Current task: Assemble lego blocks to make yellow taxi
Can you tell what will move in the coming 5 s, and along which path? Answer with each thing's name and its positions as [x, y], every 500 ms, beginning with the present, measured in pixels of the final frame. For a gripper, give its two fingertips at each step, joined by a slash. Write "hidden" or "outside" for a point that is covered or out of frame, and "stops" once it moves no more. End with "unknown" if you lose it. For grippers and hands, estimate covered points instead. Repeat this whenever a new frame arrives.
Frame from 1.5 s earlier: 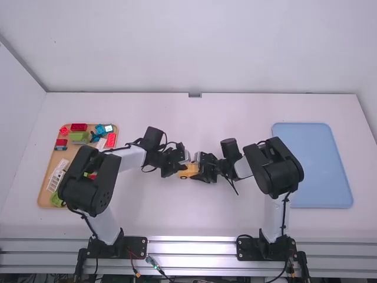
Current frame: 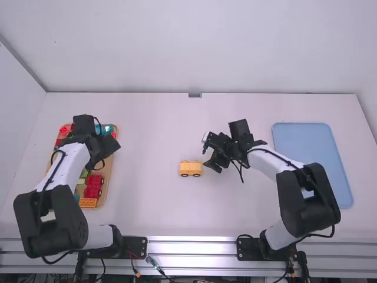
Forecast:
robot's left gripper: [96, 159]/[116, 145] [82, 194]/[91, 170] [81, 202]/[87, 184] [85, 204]/[90, 192] [84, 203]/[89, 192] [85, 206]/[90, 195] [87, 206]/[92, 194] [86, 210]/[91, 196] [88, 208]/[92, 197] [88, 206]/[91, 196] [88, 204]/[92, 191]
robot's right gripper: [204, 164]/[212, 144] [204, 156]/[213, 135] [204, 154]/[211, 132] stops

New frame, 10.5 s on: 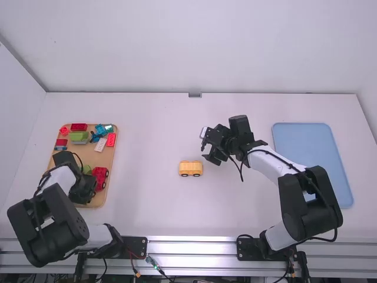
yellow roof brick: hidden hidden hidden hidden hidden [124, 132] [146, 132] [168, 131] [177, 132] [178, 132] [185, 129]
robot's left gripper: [89, 200]/[92, 192] [90, 201]/[94, 192] [92, 201]/[94, 195] [93, 201]/[95, 195] [91, 168]/[95, 162] [141, 135]/[145, 134] [170, 132]/[172, 135] [179, 137]/[180, 141] [179, 137]/[180, 141] [179, 137]/[180, 142] [177, 129]/[182, 144]
robot's right gripper: [203, 155]/[210, 133] [203, 155]/[210, 133] [203, 155]/[210, 133] [203, 155]/[210, 133] [194, 149]/[201, 126] [182, 140]/[187, 118] [182, 140]/[184, 123] [174, 136]/[176, 125] [176, 137]/[176, 129] [177, 136]/[177, 132] [178, 133]/[178, 129]

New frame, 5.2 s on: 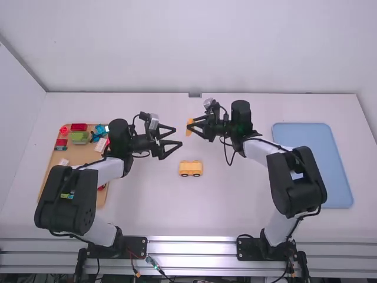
yellow roof brick: [189, 127] [210, 150] hidden hidden [221, 173] [221, 171] [221, 170] [221, 170] [222, 169] [220, 168] [216, 167]
robot's left gripper: [176, 130]/[182, 143] [163, 129]/[176, 135] [162, 128]/[176, 134] [162, 128]/[176, 134] [162, 131]/[176, 140] [171, 141]/[179, 159] [183, 146]/[185, 169] [185, 147]/[186, 170] [186, 148]/[186, 171] [186, 150]/[187, 172] [189, 160]/[190, 181]
robot's right gripper: [188, 126]/[190, 122] [208, 147]/[212, 143] [217, 167]/[218, 162] [218, 173]/[219, 164] [213, 179]/[216, 158] [216, 171]/[221, 150] [217, 180]/[223, 158] [220, 181]/[226, 161] [221, 174]/[224, 163] [221, 172]/[223, 166] [216, 170]/[217, 165]

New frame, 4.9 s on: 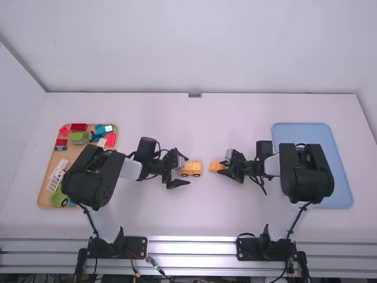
yellow roof brick: [217, 167] [209, 167] [201, 166] [194, 165] [192, 166] [192, 166] stops
robot's left gripper: [188, 160]/[190, 182] [190, 157]/[192, 177] stops
robot's right gripper: [217, 170]/[219, 164] [209, 170]/[210, 164] [203, 169]/[203, 163] [195, 168]/[194, 162] [192, 171]/[191, 165] [192, 169]/[192, 163] [190, 169]/[191, 163] stops

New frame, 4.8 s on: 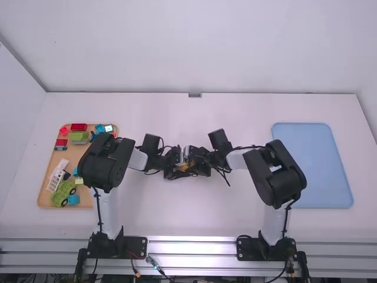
yellow toy car base: [188, 169] [189, 169] [189, 169] [189, 169] [189, 169] [189, 169] [212, 159] [251, 142] [280, 139] [295, 155] hidden
yellow roof brick: [190, 164] [191, 164] [191, 165] [191, 165] [191, 165] [190, 165] [213, 155] [252, 139] [280, 135] [295, 152] hidden
robot's left gripper: [190, 162]/[190, 174] [190, 162]/[191, 175] [190, 163]/[191, 175] [190, 159]/[191, 179] [186, 158]/[188, 177] [172, 135]/[175, 158] [159, 121]/[169, 142] [152, 117]/[170, 130] [146, 117]/[166, 127] stops
robot's right gripper: [186, 170]/[187, 162] [190, 169]/[190, 161] [192, 171]/[192, 160] [204, 174]/[205, 154] [191, 180]/[193, 159] [183, 176]/[184, 161] [188, 174]/[190, 163] [231, 144]/[237, 134] [287, 140]/[301, 135] [290, 158]/[303, 158] [284, 152]/[306, 154]

